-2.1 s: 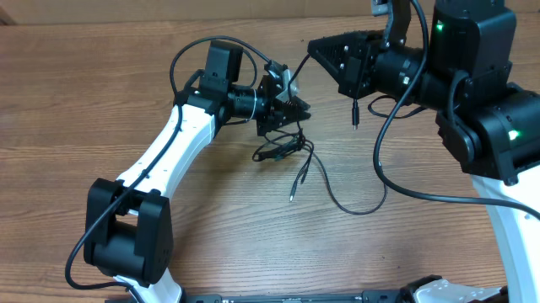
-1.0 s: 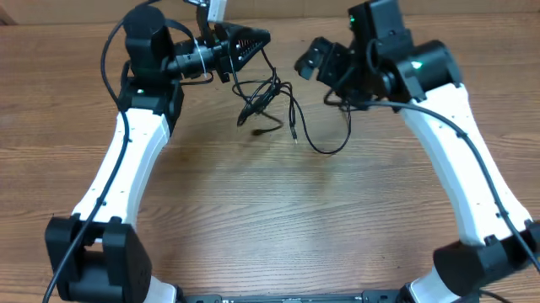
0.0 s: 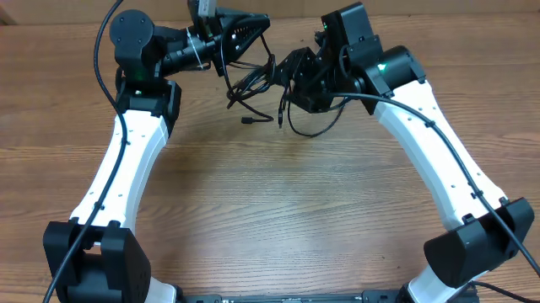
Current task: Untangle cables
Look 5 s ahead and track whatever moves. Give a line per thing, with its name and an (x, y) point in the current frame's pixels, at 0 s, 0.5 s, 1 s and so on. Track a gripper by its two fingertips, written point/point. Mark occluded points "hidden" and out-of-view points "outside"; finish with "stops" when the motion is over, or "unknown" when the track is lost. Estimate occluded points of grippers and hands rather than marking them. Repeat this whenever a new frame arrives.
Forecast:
black cable with black plugs: (263, 86) (207, 80) (159, 72) (181, 66) (210, 64) (222, 56) (223, 45) (215, 38) (173, 59) (136, 96) (98, 115)
black cable with silver plugs: (256, 87) (208, 91) (167, 89) (190, 88) (218, 91) (247, 93) (277, 93) (307, 96) (319, 108) (314, 111) (314, 111)
thin black USB cable: (252, 90) (207, 90) (168, 84) (189, 82) (217, 85) (252, 86) (292, 84) (328, 88) (341, 95) stops
robot's left gripper: (268, 23)/(268, 23) outside outside outside outside outside outside outside outside outside outside
robot's right gripper: (270, 81)/(282, 93) (332, 125)/(332, 125) (432, 104)/(434, 105) (301, 103)/(320, 100) (257, 122)/(276, 107) (235, 111)/(253, 90) (268, 122)/(268, 122) (360, 102)/(371, 99) (432, 90)/(458, 92) (379, 86)/(405, 92) (327, 98)/(352, 99)

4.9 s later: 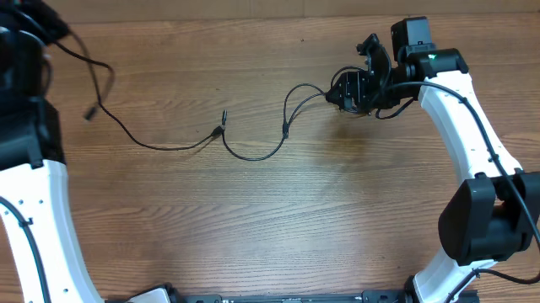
black cable with black plugs: (118, 109) (45, 117) (69, 70) (58, 99) (55, 109) (52, 120) (52, 125) (51, 116) (44, 50) (60, 56) (65, 67)
robot's left gripper: outside outside (51, 55)/(52, 54) (59, 106)/(86, 78) (67, 161)/(99, 136) (103, 149)/(134, 125) (132, 126)/(166, 117) (139, 106)/(139, 106) outside (39, 57)/(39, 57) (44, 84)/(64, 51)
robot's right gripper: (330, 97)/(355, 98) (323, 95)/(348, 97) (318, 96)/(343, 98) (317, 97)/(344, 99) (317, 98)/(345, 101) (316, 108)/(345, 109) (316, 112)/(345, 113) (316, 112)/(346, 113) (316, 113)/(346, 113) (317, 116)/(346, 117) (316, 118)/(348, 120)

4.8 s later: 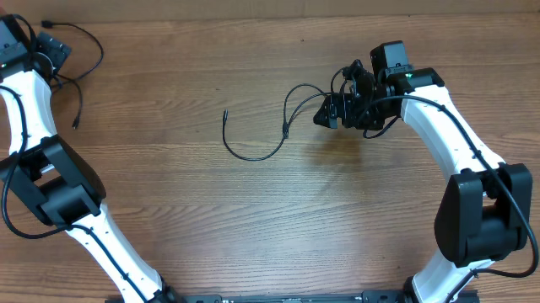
black cable with silver plugs: (314, 111) (314, 111) (314, 111) (314, 111) (314, 111) (316, 104) (319, 92) (322, 80) (316, 80) (311, 80) (302, 66)
thin black USB cable: (337, 98) (337, 98) (337, 98) (337, 98) (337, 98) (334, 99) (327, 101) (321, 103) (314, 102) (308, 102) (323, 93)
robot's left gripper: (41, 78)/(59, 47) (33, 51)/(59, 16) (186, 26)/(224, 19) (317, 52)/(346, 79) (319, 80)/(335, 107) (324, 90)/(331, 102) (331, 68)/(331, 68) outside outside outside outside
robot's right gripper: (317, 120)/(347, 122) (316, 114)/(347, 116) (358, 103)/(391, 122) (447, 107)/(476, 141) (450, 106)/(479, 140) (450, 106)/(479, 140) (434, 107)/(462, 140) (371, 93)/(402, 109) (342, 117)/(358, 118) (338, 100)/(361, 96) (351, 98)/(351, 98)

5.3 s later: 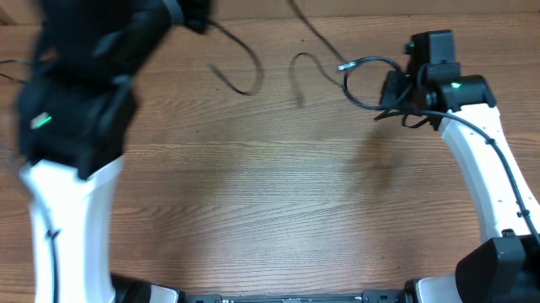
black cable with silver plugs: (295, 46) (253, 53) (207, 51) (145, 70) (96, 82) (91, 78) (110, 75) (130, 72) (147, 72) stops
thin black USB cable: (348, 82) (367, 99) (393, 101) (370, 121) (346, 137) stops
robot's left gripper: outside outside outside outside outside outside (36, 22)/(36, 22) (112, 1)/(112, 1) (133, 40)/(147, 31) (114, 109)/(149, 88) (129, 112)/(169, 95)
robot's right gripper: (395, 93)/(395, 93) (421, 90)/(431, 94) (453, 91)/(480, 106) (477, 111)/(514, 137) (424, 102)/(452, 129) (320, 111)/(357, 123) (328, 109)/(367, 120) stops

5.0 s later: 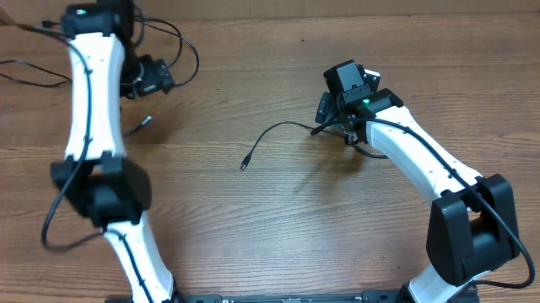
thin black USB cable: (346, 137) (346, 137) (346, 137) (346, 137) (346, 137) (346, 137) (346, 137) (346, 137) (345, 138) (313, 143) (268, 150)
robot's left gripper: (126, 110)/(166, 93) (81, 118)/(138, 92) (135, 176)/(176, 151) (161, 174)/(198, 151) (157, 160)/(195, 140) (146, 167)/(187, 149) (152, 164)/(193, 146) (166, 154)/(204, 137) (167, 151)/(205, 134) (171, 151)/(208, 134) (174, 152)/(210, 135)
robot's right gripper: (330, 111)/(368, 122) (330, 111)/(368, 122) (330, 111)/(368, 122) (330, 111)/(368, 122) (330, 111)/(368, 122) (323, 111)/(360, 123) (348, 90)/(386, 108) (408, 108)/(440, 135) (391, 151)/(405, 165) (352, 157)/(352, 157) (299, 165)/(303, 164)

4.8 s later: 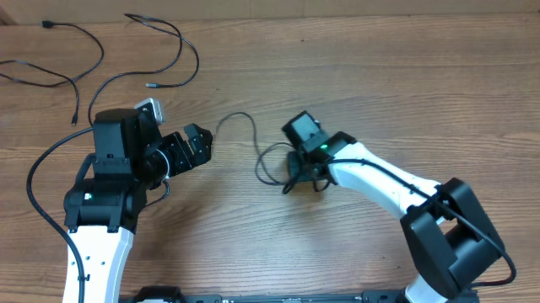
thin black USB cable: (267, 150) (270, 150) (270, 150) (270, 150) (269, 151) (244, 159) (128, 182) (68, 202) (40, 210) (63, 210) (84, 210)
robot's left gripper: (174, 151)/(210, 135) (184, 155)/(218, 139) (219, 170)/(256, 153) (242, 172)/(277, 158) (255, 174)/(282, 166) (247, 183)/(247, 183) (102, 211)/(102, 211) (7, 231)/(7, 231) outside (29, 199)/(41, 157) (17, 166)/(46, 121)
robot's right gripper: (302, 168)/(302, 168) (286, 129)/(326, 127) (360, 75)/(401, 94) (369, 74)/(407, 98) stops

